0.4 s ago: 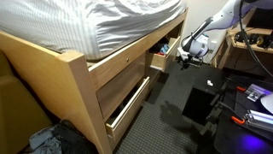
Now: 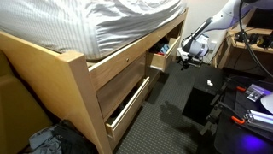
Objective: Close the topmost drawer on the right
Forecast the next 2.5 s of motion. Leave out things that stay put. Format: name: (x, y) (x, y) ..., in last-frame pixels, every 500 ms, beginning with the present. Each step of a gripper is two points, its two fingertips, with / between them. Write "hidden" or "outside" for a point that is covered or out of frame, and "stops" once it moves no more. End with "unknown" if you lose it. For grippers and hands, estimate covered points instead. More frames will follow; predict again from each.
wooden drawer: (163, 54) (163, 54) (160, 54) (157, 53) stops
gripper: (182, 70)/(178, 63) (182, 70)/(178, 64) (167, 65)/(165, 58) (166, 53)/(166, 45) (168, 56)/(168, 49) (176, 61)/(174, 54)

